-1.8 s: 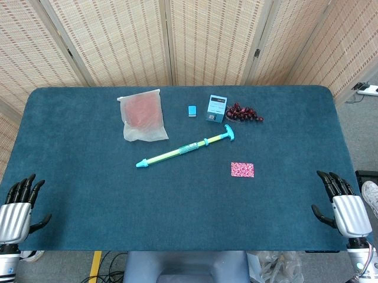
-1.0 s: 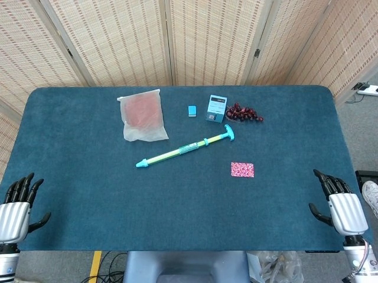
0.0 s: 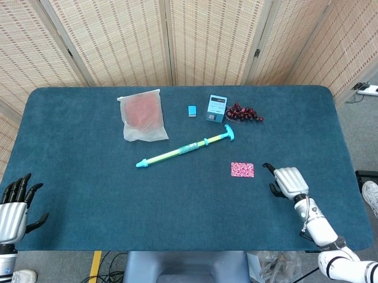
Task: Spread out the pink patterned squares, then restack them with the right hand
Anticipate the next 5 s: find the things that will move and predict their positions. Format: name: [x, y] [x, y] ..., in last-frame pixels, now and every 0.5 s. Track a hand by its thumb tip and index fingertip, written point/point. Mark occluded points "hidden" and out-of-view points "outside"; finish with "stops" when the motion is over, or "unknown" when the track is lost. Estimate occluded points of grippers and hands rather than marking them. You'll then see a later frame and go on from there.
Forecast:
pink patterned card: [242, 170] [242, 170] [243, 172] [244, 180] [245, 186] [246, 190] [246, 194] stops
pink patterned card: [242, 170] [242, 170] [243, 171] [244, 174] [244, 176] [245, 176] [245, 176] [246, 176] [253, 176] [260, 178] [262, 180]
right robot hand: [270, 184]/[263, 165] [254, 182]/[245, 165] [253, 185]/[244, 169] [254, 194]/[244, 177] [255, 197]/[245, 181] [255, 199]/[245, 183] [255, 201]/[245, 184] [255, 192]/[247, 175] [262, 193]/[252, 177] [267, 198]/[257, 182] [274, 200]/[265, 184]

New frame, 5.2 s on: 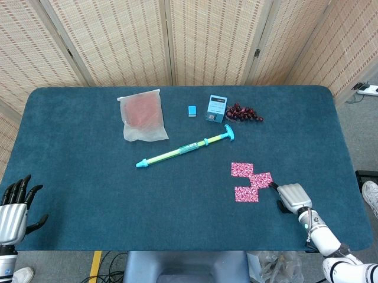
pink patterned card: [261, 180] [260, 181] [263, 180] [269, 182] [269, 182] [269, 182] [269, 182] [269, 182] [269, 182] [269, 182] hidden
pink patterned card: [242, 170] [242, 170] [242, 170] [242, 170] [242, 170] [242, 170] [242, 170] [242, 169] [243, 170] [243, 170] [243, 183]
right robot hand: [278, 200]/[269, 184] [273, 197]/[265, 180] [268, 196]/[259, 179] [273, 196]/[265, 179] [256, 192]/[250, 162] [251, 179]/[247, 157] [247, 179]/[243, 160] [245, 177]/[243, 160] [246, 178]/[243, 161] [247, 179]/[244, 162] [247, 191]/[243, 174]

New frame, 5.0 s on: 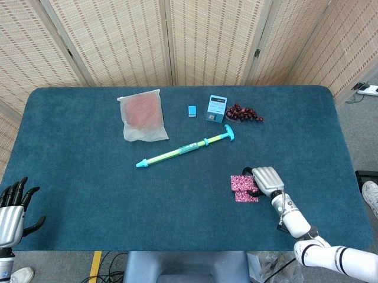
pink patterned card: [243, 183] [246, 193] stops
right robot hand: [247, 191]/[243, 174] [251, 201]/[246, 184] [250, 202]/[246, 185] [251, 201]/[246, 183] [259, 197]/[252, 173] [276, 188]/[272, 163] [284, 191]/[280, 165] [279, 191]/[275, 167] [275, 192]/[271, 170] [273, 190]/[270, 172] [273, 191]/[270, 173]

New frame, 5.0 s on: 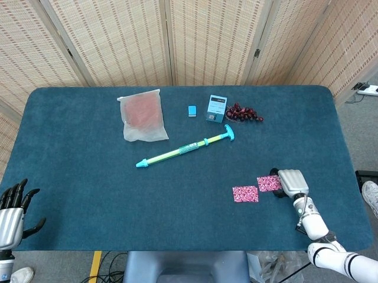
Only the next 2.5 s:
pink patterned card: [269, 183] [268, 184] [251, 189] [244, 193] stops
right robot hand: [273, 191]/[270, 173] [272, 192]/[269, 175] [256, 197]/[252, 179] [252, 201]/[247, 182] [269, 196]/[265, 175] [296, 187]/[294, 166]

